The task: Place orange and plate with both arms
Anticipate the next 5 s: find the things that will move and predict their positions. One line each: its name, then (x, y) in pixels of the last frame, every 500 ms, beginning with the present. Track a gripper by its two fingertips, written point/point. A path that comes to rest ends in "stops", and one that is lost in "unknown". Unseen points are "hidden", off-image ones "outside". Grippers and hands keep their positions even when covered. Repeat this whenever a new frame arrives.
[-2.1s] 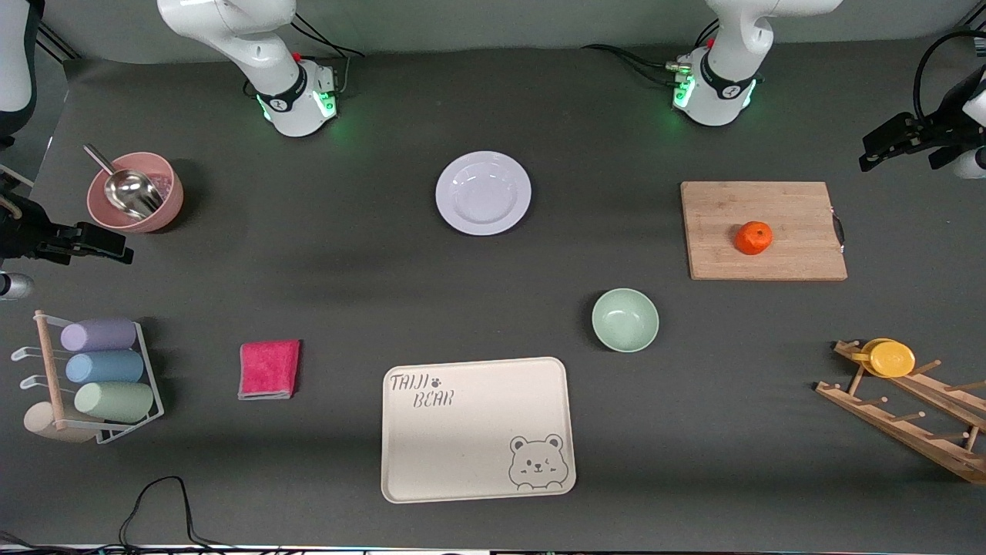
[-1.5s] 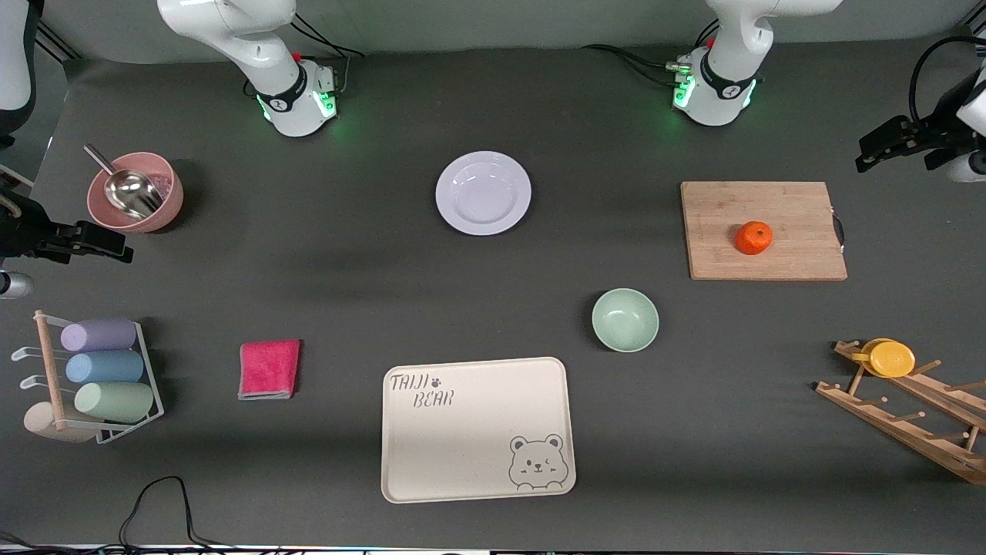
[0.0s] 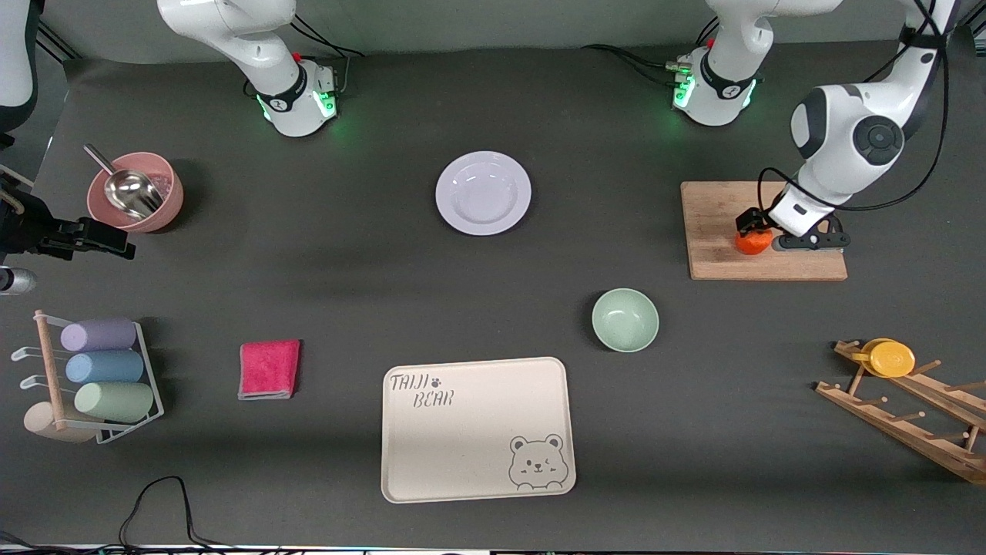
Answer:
orange: (753, 237) (753, 240) (753, 241) (759, 242) (751, 223) (628, 181) (526, 159) (489, 170) (481, 186) stops
robot's left gripper: (744, 233)/(786, 231) (736, 235)/(776, 234) (740, 237)/(770, 235) (747, 239)/(777, 238) (731, 219)/(766, 212) (618, 173)/(654, 164) (500, 153)/(532, 146) (471, 167)/(499, 158) (464, 188)/(491, 181) stops
robot's right gripper: (74, 254)/(131, 253) (74, 254)/(131, 253) (74, 254)/(131, 253) (74, 254)/(131, 253) (74, 254)/(131, 253) (77, 252)/(133, 252) (159, 230)/(209, 226) (223, 213)/(263, 207) (281, 208)/(308, 198) (332, 211)/(344, 195) (361, 222)/(368, 203)

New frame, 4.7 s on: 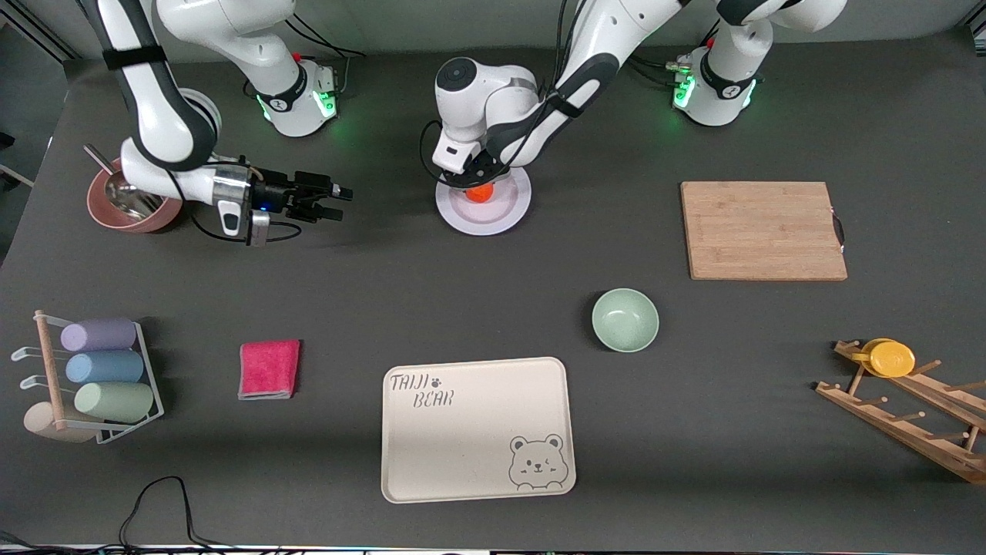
orange: (479, 188) (478, 191) (478, 191) (478, 191) (478, 191) (478, 191) (482, 190) (485, 193) (483, 197) (475, 245) (468, 299)
pale lavender plate: (484, 193) (484, 193) (484, 193) (484, 193) (484, 193) (484, 193) (488, 191) (491, 197) (489, 203) (482, 252) (474, 307)
robot's left gripper: (464, 188)/(489, 180) (464, 194)/(499, 180) (467, 190)/(504, 165) (552, 246)/(595, 217) (719, 258)/(775, 237) (841, 201)/(905, 197) (860, 169)/(923, 168) (855, 172)/(921, 167) (866, 193)/(934, 189) (876, 196)/(945, 196) (874, 199)/(940, 199)
robot's right gripper: (344, 215)/(353, 196) (367, 222)/(374, 203) (389, 216)/(395, 199) (411, 211)/(414, 202) (426, 205)/(429, 197) (443, 198)/(446, 189) (449, 194)/(450, 191) (454, 195)/(454, 194) (448, 204)/(448, 203) (427, 205)/(427, 204) (416, 285)/(416, 285)

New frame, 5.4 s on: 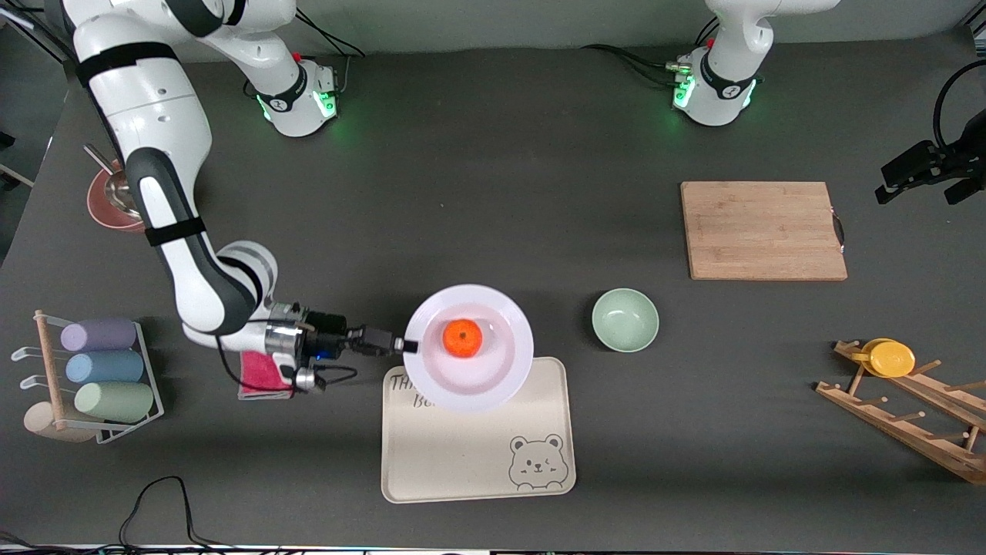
orange: (462, 338) (456, 394) (465, 411) (473, 418) stops
pale lavender plate: (468, 347) (461, 406) (470, 422) (477, 429) stops
robot's right gripper: (418, 345)/(418, 345) (410, 404)/(410, 404) (425, 431)/(425, 431) (433, 424)/(433, 424) (436, 421)/(437, 420) (434, 424)/(438, 422) (424, 428)/(429, 426) (399, 430)/(406, 428) (351, 410)/(362, 408) (260, 351)/(288, 343) (158, 305)/(207, 297)

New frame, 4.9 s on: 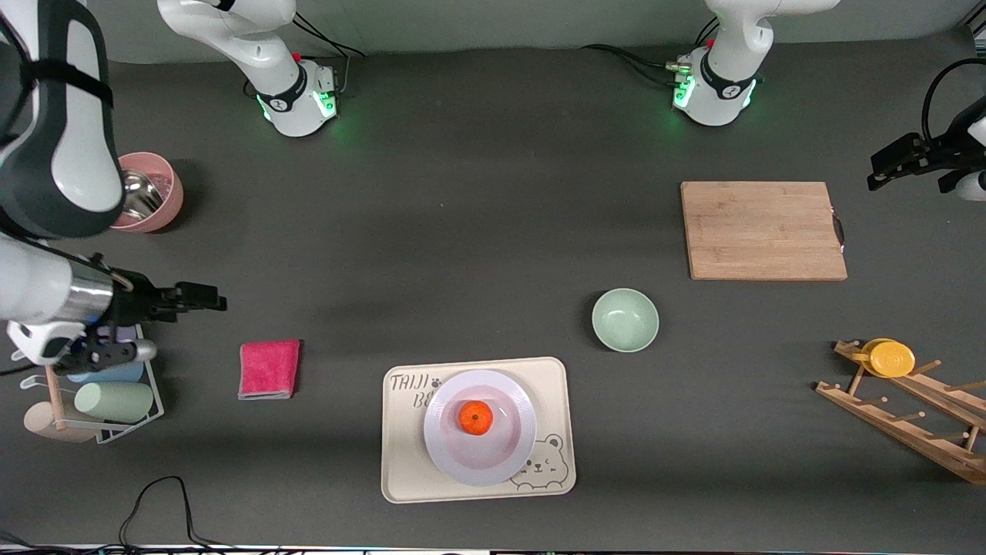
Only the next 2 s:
robot's right gripper: (176, 315)/(222, 305) (100, 272)/(155, 269) (64, 248)/(123, 247) (64, 240)/(123, 240) (62, 239)/(121, 239)

